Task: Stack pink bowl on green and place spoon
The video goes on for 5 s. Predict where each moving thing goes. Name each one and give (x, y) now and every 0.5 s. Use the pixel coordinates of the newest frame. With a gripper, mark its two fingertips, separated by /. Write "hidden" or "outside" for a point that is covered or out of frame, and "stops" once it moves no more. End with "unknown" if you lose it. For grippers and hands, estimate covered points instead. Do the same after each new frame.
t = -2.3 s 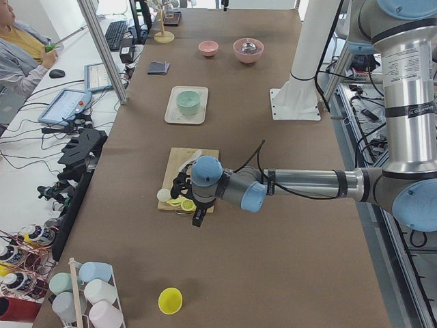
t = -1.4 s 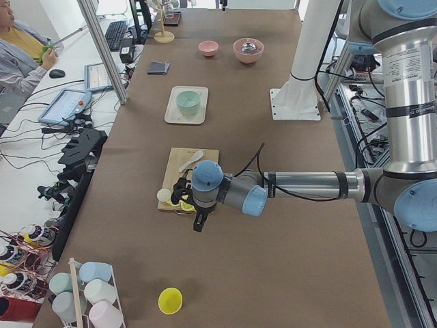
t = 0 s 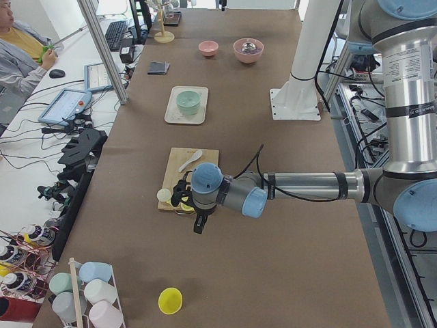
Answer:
small pink bowl: (208, 48) (208, 48) (208, 48) (208, 48) (208, 48) (203, 51) (195, 57) (187, 63) (184, 74) (184, 88) (185, 92)
left gripper: (195, 232)/(200, 234) (195, 234)/(200, 235) (193, 234)/(198, 235) (192, 233)/(196, 235) (188, 232)/(192, 233) (187, 221)/(191, 221) (188, 203)/(192, 202) (189, 185)/(193, 184) (192, 173)/(196, 172) (195, 168)/(200, 165) (196, 166)/(200, 164)
right gripper: (223, 11)/(224, 9) (222, 18)/(220, 14) (216, 28)/(215, 24) (209, 41)/(209, 37) (207, 45)/(207, 43) (203, 49)/(204, 47) (197, 54)/(198, 53) (190, 59)/(192, 58) (188, 71)/(190, 69) (189, 84)/(191, 82) (189, 86)/(192, 84)

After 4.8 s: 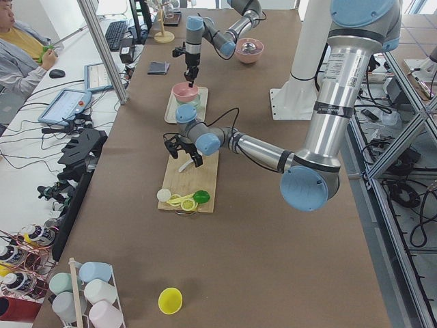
white spoon: (192, 160) (192, 160) (192, 160) (191, 147) (189, 124) (188, 102) (188, 94) (188, 96) (187, 98) (185, 100) (183, 102)
left gripper: (197, 167)/(201, 164) (194, 166)/(199, 163) (192, 166)/(196, 163) (190, 152)/(194, 149) (187, 128)/(191, 125) (185, 105)/(189, 102) (186, 98)/(190, 95) (186, 98)/(190, 95) (183, 122)/(188, 120) (178, 162)/(183, 162) (173, 202)/(178, 204)
right gripper: (190, 87)/(192, 86) (188, 84)/(192, 81) (185, 80)/(192, 76) (186, 71)/(193, 67) (188, 58)/(194, 54) (191, 46)/(196, 41) (199, 37)/(201, 32) (204, 30)/(205, 26) (206, 25)/(207, 23) (206, 23)/(207, 21) (206, 21)/(207, 19)

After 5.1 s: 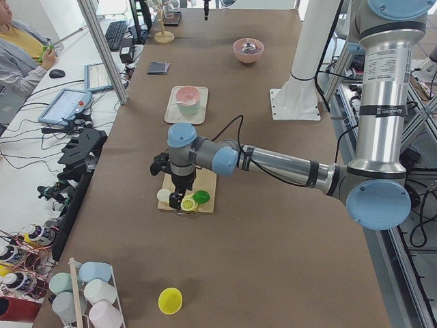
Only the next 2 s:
left gripper: (173, 207)/(178, 209) (175, 215)/(180, 216) (177, 222)/(182, 223) (179, 227)/(184, 228) (178, 226)/(183, 227)

